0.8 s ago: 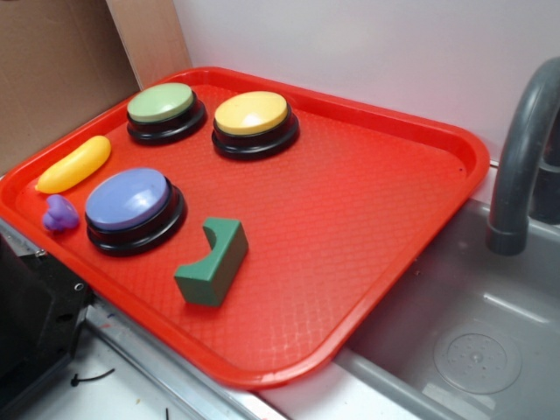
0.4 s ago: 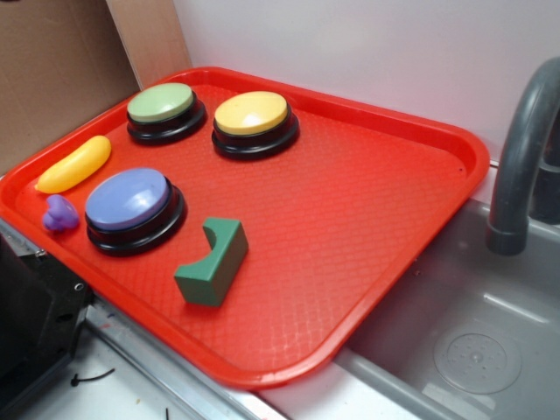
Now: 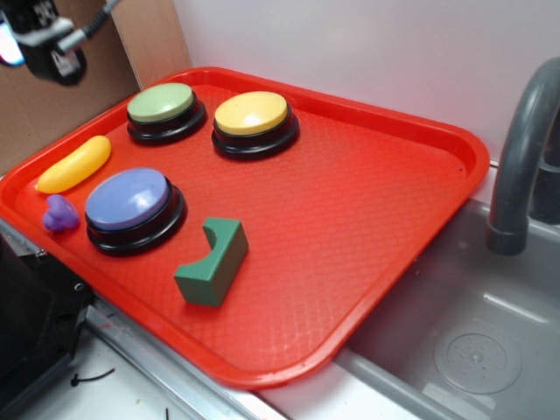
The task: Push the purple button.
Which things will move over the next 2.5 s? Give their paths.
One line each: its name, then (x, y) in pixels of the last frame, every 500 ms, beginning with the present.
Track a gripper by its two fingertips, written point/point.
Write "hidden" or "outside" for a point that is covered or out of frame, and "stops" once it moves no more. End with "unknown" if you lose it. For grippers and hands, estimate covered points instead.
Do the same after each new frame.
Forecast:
robot's right gripper: (30, 65)/(76, 76) (86, 151)/(141, 157) (102, 182)/(160, 187) (120, 187)/(176, 193) (87, 164)/(143, 171) (64, 128)/(122, 133)

